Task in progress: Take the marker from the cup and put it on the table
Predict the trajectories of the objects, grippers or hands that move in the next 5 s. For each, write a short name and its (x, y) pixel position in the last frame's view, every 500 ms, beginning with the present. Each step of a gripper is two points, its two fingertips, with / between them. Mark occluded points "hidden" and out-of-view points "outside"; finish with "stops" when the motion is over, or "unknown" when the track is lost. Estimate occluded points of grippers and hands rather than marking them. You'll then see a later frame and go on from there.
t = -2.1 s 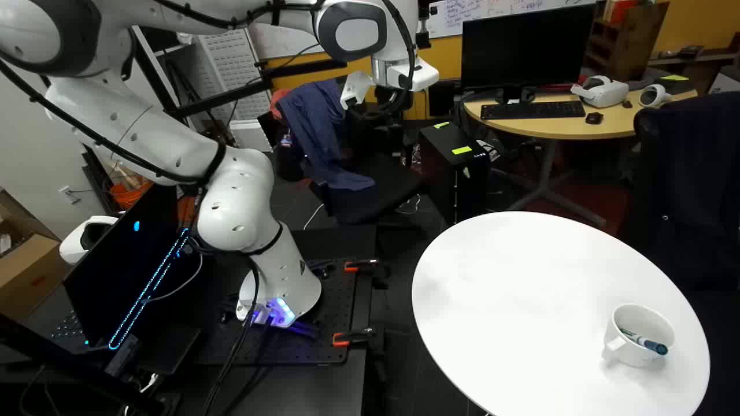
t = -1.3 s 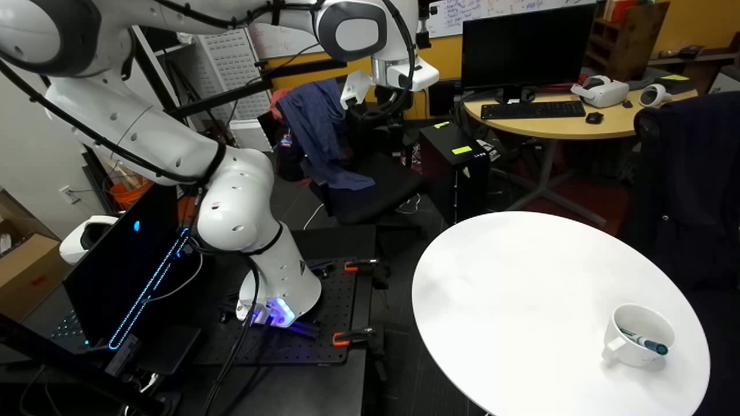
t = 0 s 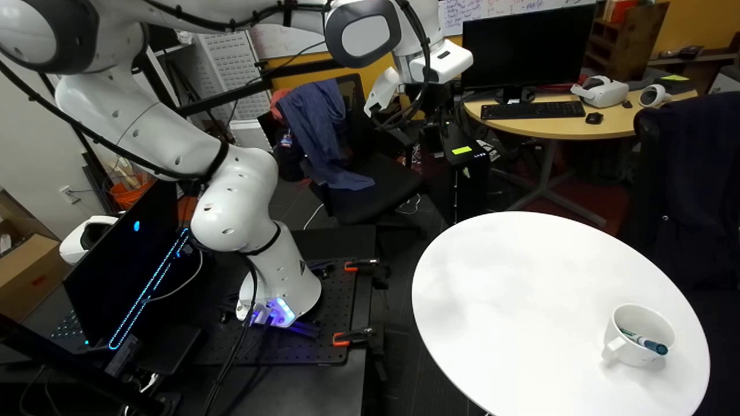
gripper: (444, 162)/(445, 138) (486, 169)/(495, 139) (517, 190)/(541, 159) (542, 218)/(584, 188) (551, 245)/(602, 223) (569, 270)/(617, 254) (583, 281)/(633, 267) (583, 296)/(634, 285) (581, 304)/(634, 295) (584, 307)/(638, 299) (604, 319)/(662, 312)

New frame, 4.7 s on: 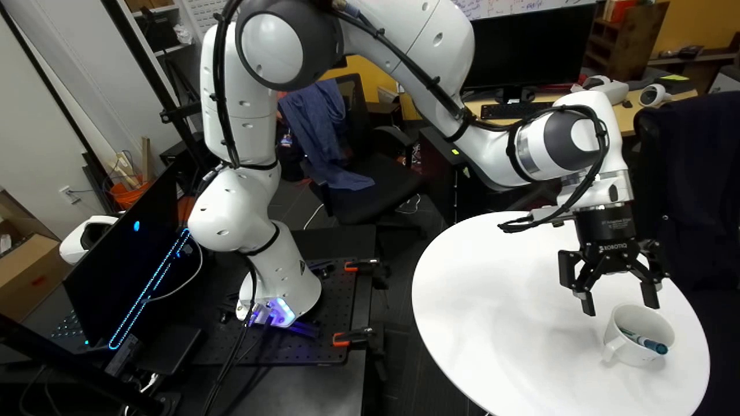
gripper: (593, 314)/(650, 306) (612, 324)/(669, 317) (622, 340)/(681, 337) (627, 348)/(687, 347) (637, 353)/(696, 352) (641, 355)/(698, 354) (640, 353)/(695, 351) (641, 355)/(686, 353) (658, 360)/(676, 360) (662, 359)/(674, 358) (666, 347)/(677, 347)

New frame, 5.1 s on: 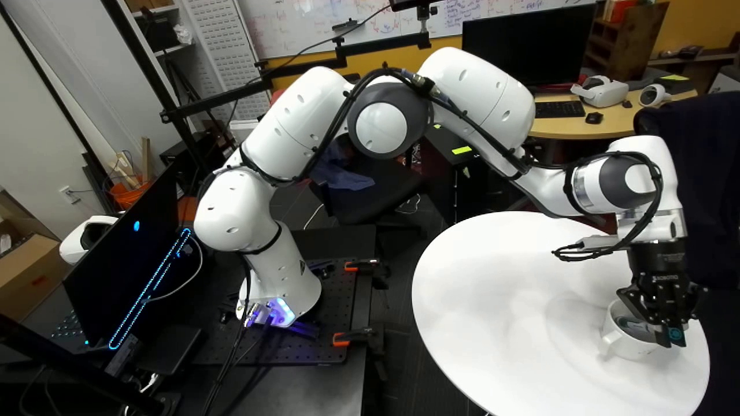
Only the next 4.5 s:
teal and white marker: (650, 328) (654, 317) (653, 302) (653, 282) (628, 266) (603, 254) (577, 253) (553, 257) (545, 288) (548, 332)
gripper: (667, 345)/(678, 344) (674, 333)/(686, 332) (673, 317)/(685, 316) (675, 295)/(687, 292) (656, 272)/(665, 267) (630, 261)/(634, 256) (601, 257)/(603, 252) (578, 261)/(578, 257) (568, 268)/(567, 260) (574, 269)/(573, 252)

